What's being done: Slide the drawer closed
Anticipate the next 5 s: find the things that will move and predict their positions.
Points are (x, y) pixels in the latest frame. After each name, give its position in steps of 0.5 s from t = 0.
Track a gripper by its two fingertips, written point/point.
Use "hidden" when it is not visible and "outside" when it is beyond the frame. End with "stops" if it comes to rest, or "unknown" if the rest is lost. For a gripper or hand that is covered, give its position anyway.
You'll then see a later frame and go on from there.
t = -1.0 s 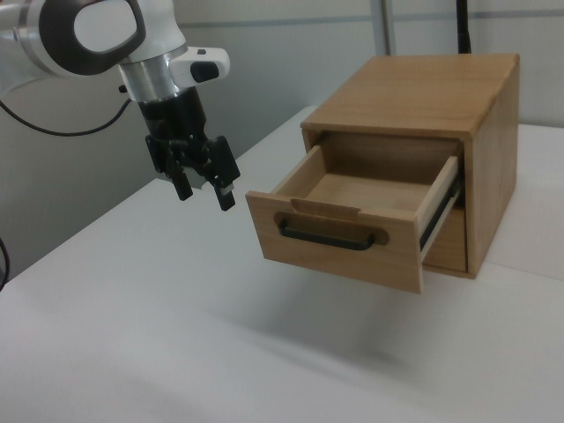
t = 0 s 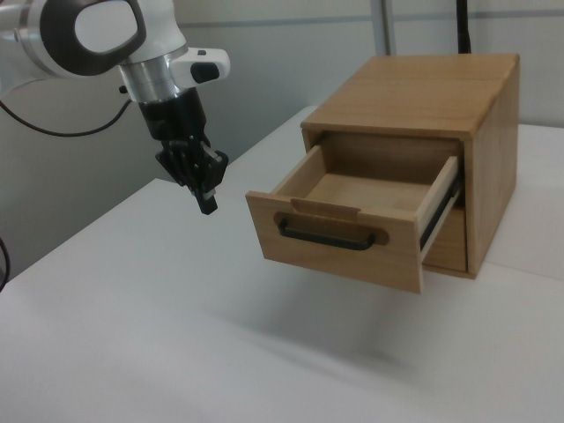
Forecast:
wooden drawer with black handle: (354, 213) (354, 213) (357, 210) (360, 205) (367, 196) (379, 180) (390, 166) stops
black robot gripper: (205, 211)/(211, 211) (241, 240)/(246, 240) (268, 242)/(274, 242) (294, 237)/(299, 238) (318, 222)/(324, 223) (342, 187)/(346, 189) (360, 159)/(364, 161) (348, 169)/(353, 171) (337, 179)/(341, 181) (294, 190)/(305, 194) (249, 200)/(268, 207)

